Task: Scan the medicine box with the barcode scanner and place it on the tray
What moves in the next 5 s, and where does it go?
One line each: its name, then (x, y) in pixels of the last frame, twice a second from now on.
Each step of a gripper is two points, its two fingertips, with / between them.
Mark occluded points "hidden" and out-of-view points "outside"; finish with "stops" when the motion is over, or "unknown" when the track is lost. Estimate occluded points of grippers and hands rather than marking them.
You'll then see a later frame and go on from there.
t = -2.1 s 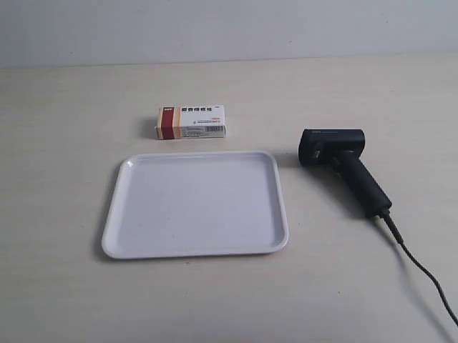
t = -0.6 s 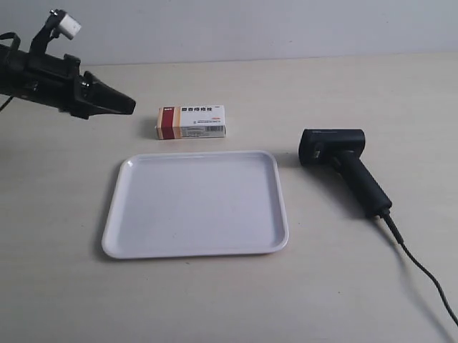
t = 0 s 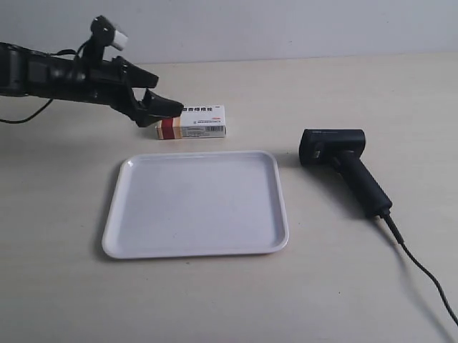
white and red medicine box: (191, 122) (194, 120) (195, 93) (178, 129) (175, 135) (176, 147) (178, 159) (191, 177) stops
black barcode scanner: (346, 166) (346, 166) (346, 166) (346, 166) (346, 166) (354, 158) (363, 150) (351, 170) stops
robot's left gripper: (160, 83)/(184, 110) (184, 105)/(199, 136) (192, 86)/(194, 110) (175, 115)/(176, 148) (174, 121)/(173, 155) (175, 138)/(173, 170) (178, 147)/(175, 178) (186, 168)/(192, 191) (181, 170)/(185, 213) (155, 111)/(168, 158) (104, 108)/(106, 111)
robot's right gripper: outside outside outside (376, 135)/(414, 139) (319, 158)/(371, 150) (334, 158)/(368, 144) (340, 154)/(374, 134) (330, 171)/(364, 160) (325, 172)/(358, 163) (355, 85)/(415, 76) outside

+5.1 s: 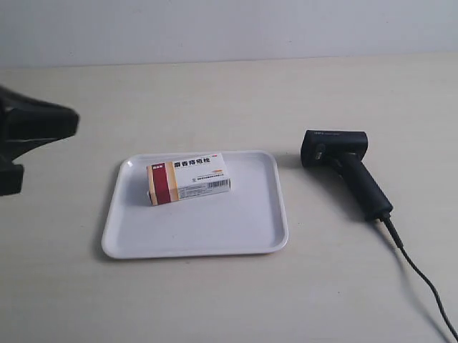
robot's left gripper: (72, 118)/(75, 121) outside outside outside outside outside stops

